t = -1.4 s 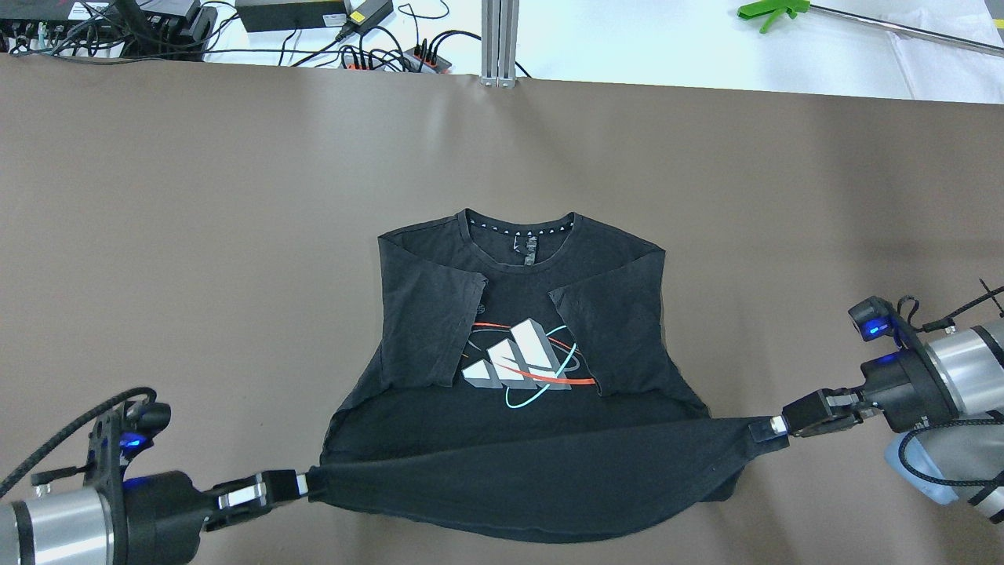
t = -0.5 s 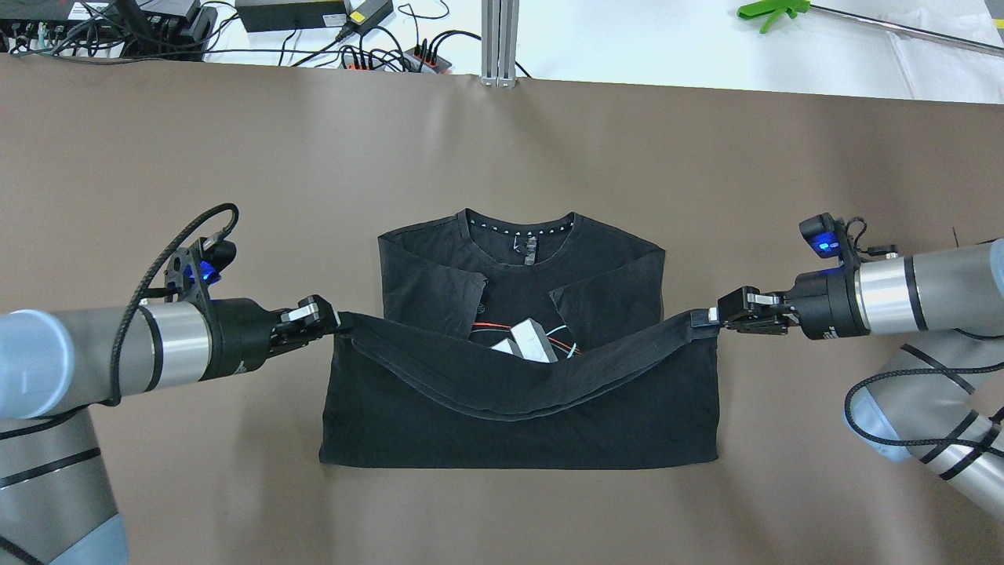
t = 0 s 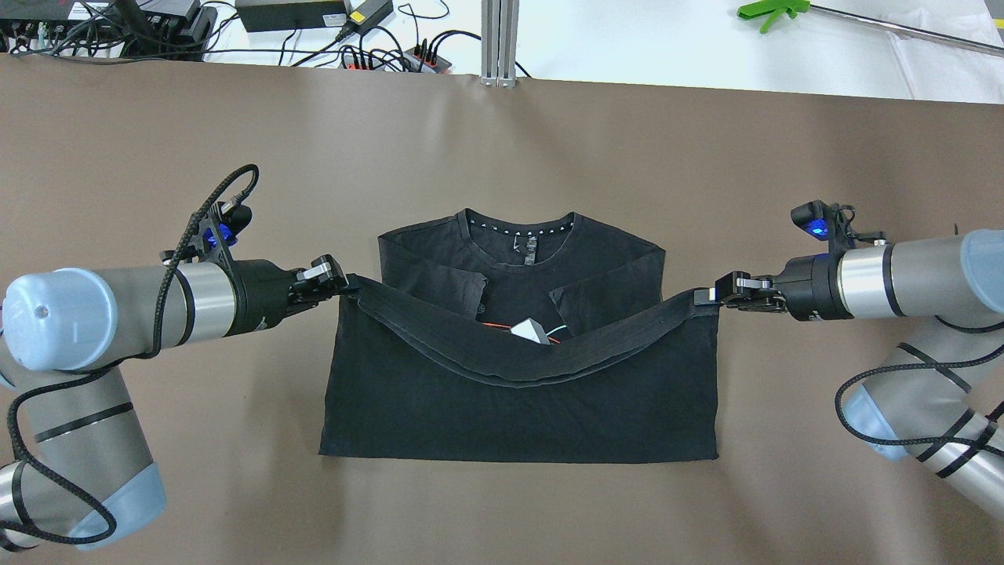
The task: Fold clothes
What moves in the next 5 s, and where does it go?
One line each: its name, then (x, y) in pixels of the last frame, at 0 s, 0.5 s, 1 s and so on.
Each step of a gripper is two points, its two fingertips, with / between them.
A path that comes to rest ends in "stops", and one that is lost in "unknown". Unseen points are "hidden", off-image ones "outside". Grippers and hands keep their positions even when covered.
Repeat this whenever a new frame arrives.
black T-shirt: (522, 348) (521, 339) (519, 330) (519, 323) (522, 319) stops
robot's left gripper: (356, 282)/(357, 281) (342, 252)/(343, 251) (333, 236)/(334, 235) (345, 222)/(346, 222) (355, 218)/(356, 217) (346, 215)/(347, 214) (344, 215)/(346, 214) (350, 213)/(351, 212) (358, 211)/(359, 210) (349, 211)/(364, 202) (327, 214)/(369, 187)
robot's right gripper: (695, 299)/(696, 299) (701, 282)/(702, 283) (705, 269)/(706, 269) (695, 253)/(696, 253) (694, 241)/(695, 241) (707, 230)/(708, 231) (711, 231)/(712, 232) (704, 226)/(705, 227) (692, 219)/(693, 220) (682, 217)/(700, 227) (682, 226)/(720, 245)

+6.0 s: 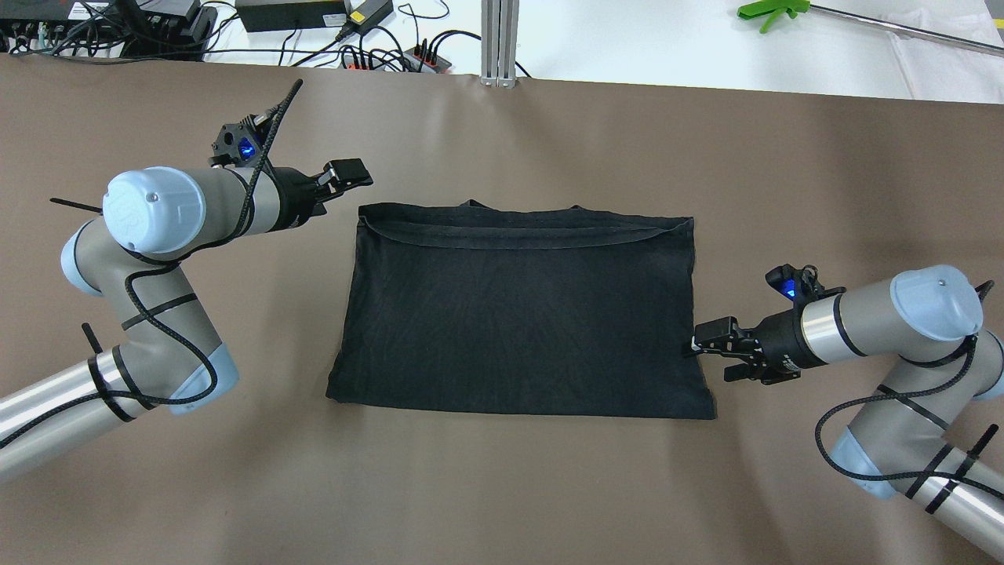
black T-shirt: (522, 312) (522, 312) (522, 312) (522, 317) (521, 349) (525, 404) (530, 428) stops
robot's left gripper: (326, 205)/(368, 178) (325, 206)/(368, 178) (323, 207)/(366, 179) (320, 205)/(362, 177) (313, 206)/(356, 179) (307, 207)/(349, 180) (306, 206)/(347, 178) (308, 225)/(351, 199) (295, 310)/(340, 287) (307, 361)/(353, 343) (300, 381)/(347, 364)
robot's right gripper: (685, 350)/(724, 372) (675, 381)/(715, 401) (677, 391)/(711, 407) (685, 402)/(687, 403) (658, 476)/(659, 476) outside outside (612, 498)/(656, 506) (628, 399)/(672, 414) (635, 375)/(679, 391) (634, 370)/(678, 387)

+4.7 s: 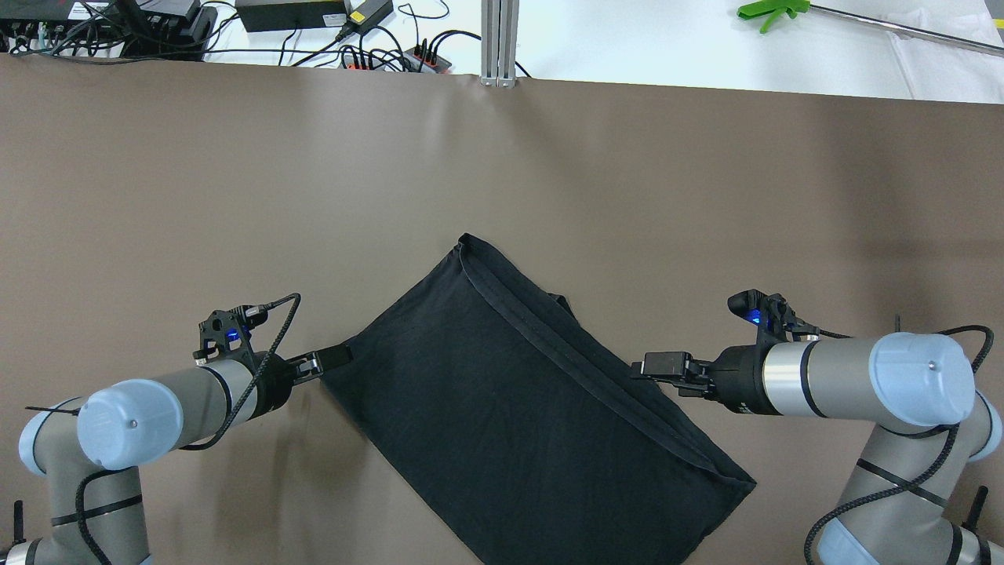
black T-shirt: (530, 432) (530, 432) (530, 432) (530, 432) (501, 405) (478, 377) (479, 348) (477, 328) stops
robot's left gripper: (303, 369)/(349, 352) (302, 388)/(348, 373) (320, 386)/(348, 377) (346, 379)/(347, 379) (323, 340)/(324, 340) (316, 262)/(317, 261) (380, 194)/(382, 193) (408, 158)/(409, 157) (388, 157)/(412, 149) (352, 166)/(400, 151) (331, 176)/(379, 161)
robot's right gripper: (635, 371)/(678, 387) (634, 370)/(678, 387) (635, 369)/(679, 386) (635, 369)/(679, 386) (634, 371)/(678, 388) (632, 371)/(676, 388) (632, 370)/(676, 387) (629, 373)/(673, 389) (621, 375)/(665, 390) (572, 351)/(623, 362) (551, 386)/(608, 385)

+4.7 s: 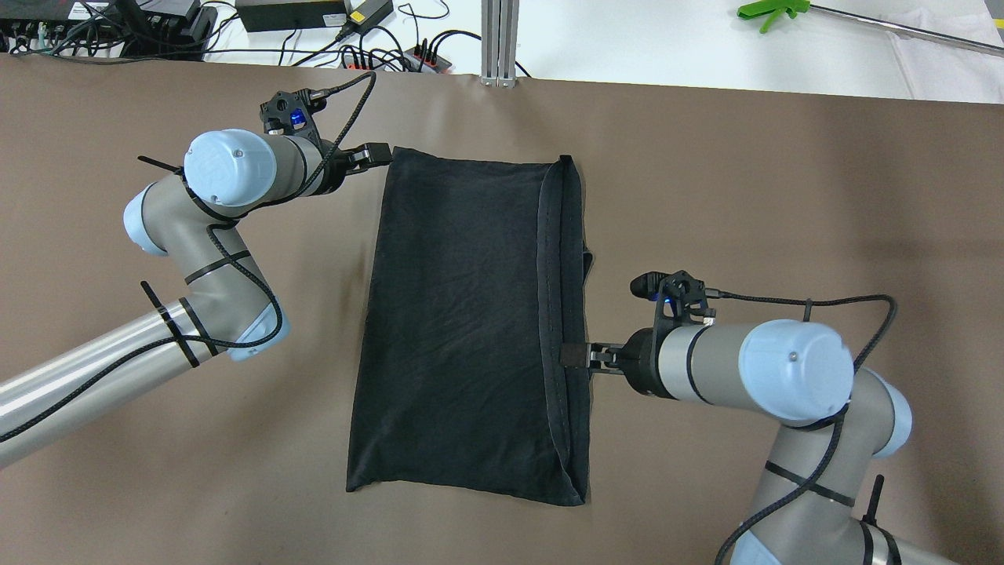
robot's right gripper: (564, 355)/(616, 362) (542, 406)/(602, 402) (541, 424)/(599, 417) (541, 426)/(597, 418) (555, 428)/(610, 419) (585, 412)/(639, 399) (605, 403)/(659, 389) (574, 380)/(630, 368) (540, 358)/(594, 347) (543, 356)/(596, 345) (550, 358)/(602, 347)

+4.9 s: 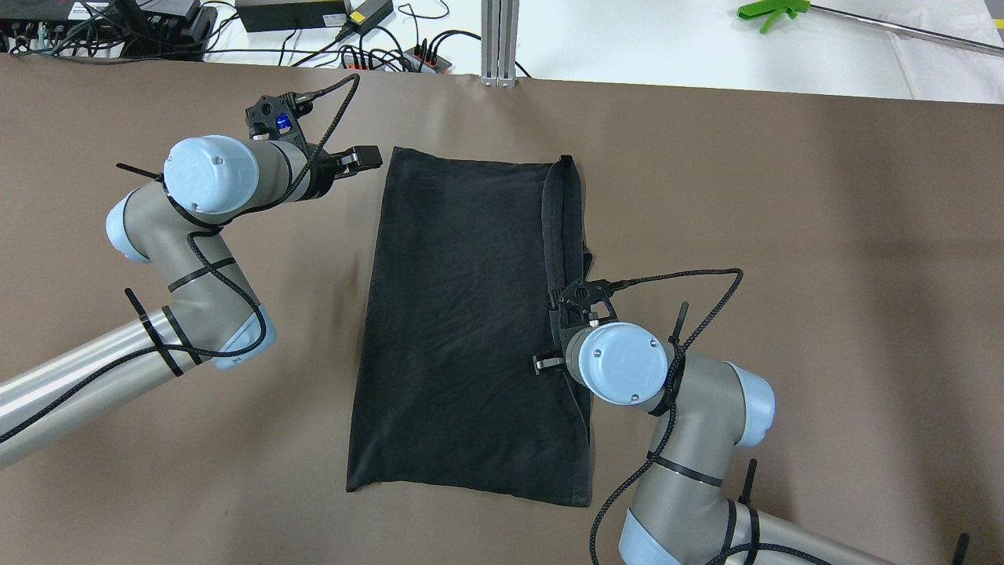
robot's right gripper: (548, 358)/(601, 348) (564, 345)/(616, 332) (609, 320)/(660, 306) (606, 296)/(658, 284) (568, 273)/(620, 263) (550, 260)/(600, 251) (553, 265)/(602, 255) (580, 259)/(628, 248) (594, 254)/(642, 243) (572, 236)/(621, 226) (537, 220)/(586, 221)

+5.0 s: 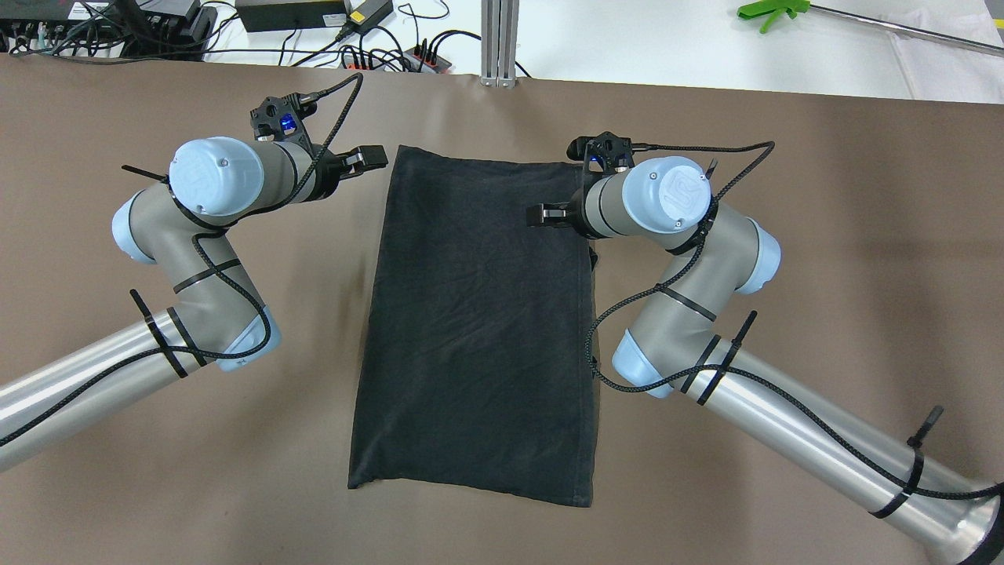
robot's right gripper: (539, 220)/(588, 220) (528, 229)/(573, 237) (538, 246)/(583, 253) (533, 246)/(578, 258) (536, 283)/(583, 305) (530, 351)/(576, 380) (519, 410)/(567, 438) (525, 428)/(572, 454) (526, 436)/(573, 461) (517, 437)/(564, 461) (503, 428)/(543, 450)

